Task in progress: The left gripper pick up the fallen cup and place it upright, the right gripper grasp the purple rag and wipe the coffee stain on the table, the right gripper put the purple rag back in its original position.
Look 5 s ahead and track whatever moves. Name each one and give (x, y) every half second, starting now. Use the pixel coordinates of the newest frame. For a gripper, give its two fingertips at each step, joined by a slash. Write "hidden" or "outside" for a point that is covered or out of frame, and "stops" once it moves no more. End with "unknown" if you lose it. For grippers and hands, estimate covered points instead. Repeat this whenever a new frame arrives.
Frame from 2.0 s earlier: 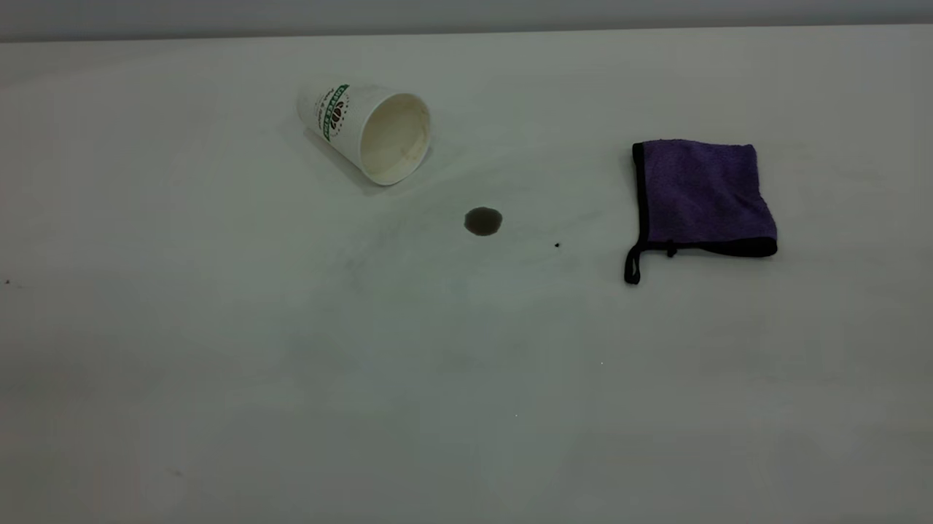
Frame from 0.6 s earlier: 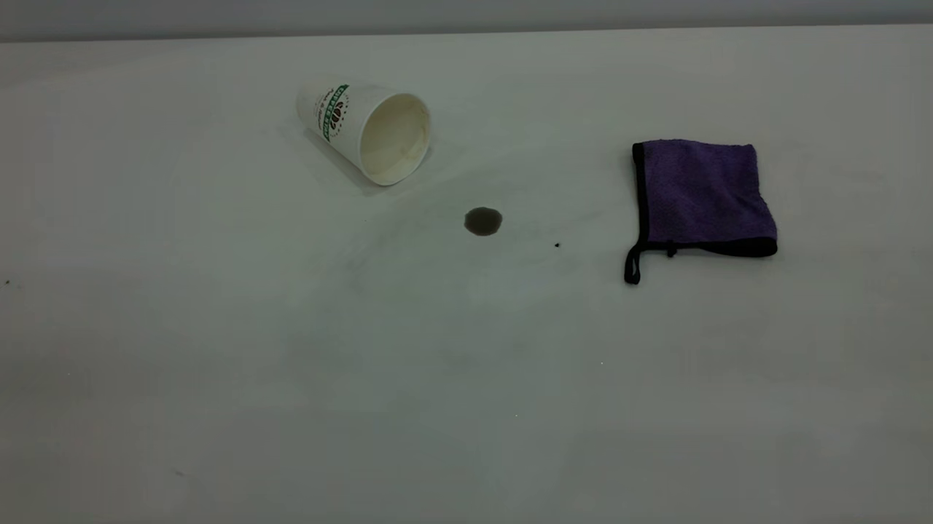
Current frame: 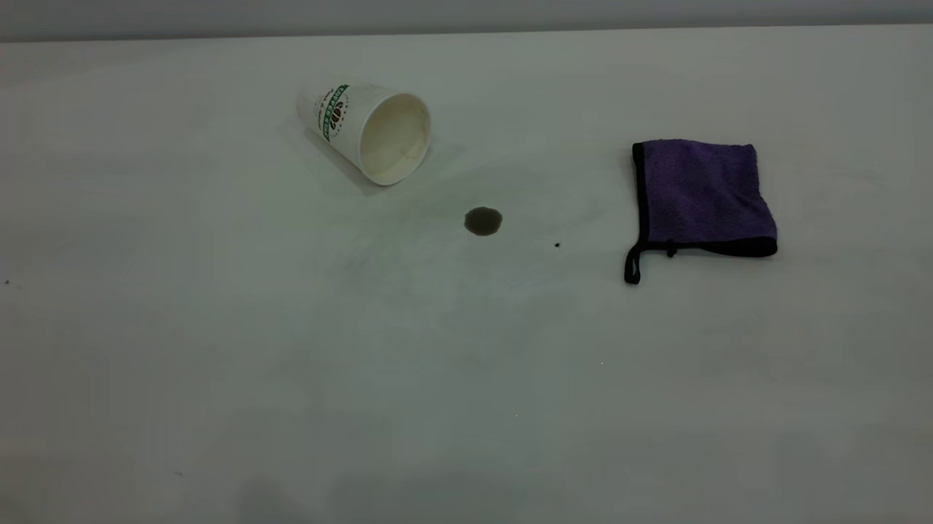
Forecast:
white paper cup: (364, 131) (364, 131) (364, 131) (364, 131) (361, 129) (349, 117) (336, 83) (332, 74) (337, 98) (343, 121) (343, 121)
robot's left gripper: outside outside outside/(201, 25) (312, 42)/(363, 104) (375, 68)/(403, 126) (364, 61)/(366, 65) outside (308, 54)/(309, 54) (307, 95)/(319, 95) outside outside

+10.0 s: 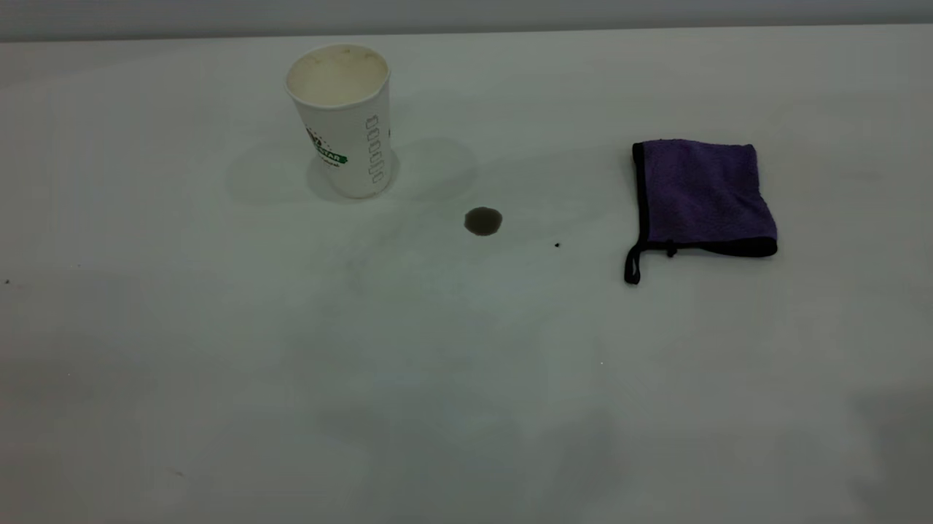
purple rag: (703, 199) (703, 199) (703, 199) (703, 199) (708, 198) (604, 233) (479, 274) (470, 246) (575, 185) (753, 173) (773, 179)
robot's right gripper: outside (925, 54)/outside (735, 135)/(800, 122) (677, 189)/(728, 174) (692, 194)/(735, 180) (688, 194)/(692, 192) (523, 251)/(527, 249) (420, 258)/(424, 256) (599, 170)/(604, 170) (778, 156)/(820, 162) outside

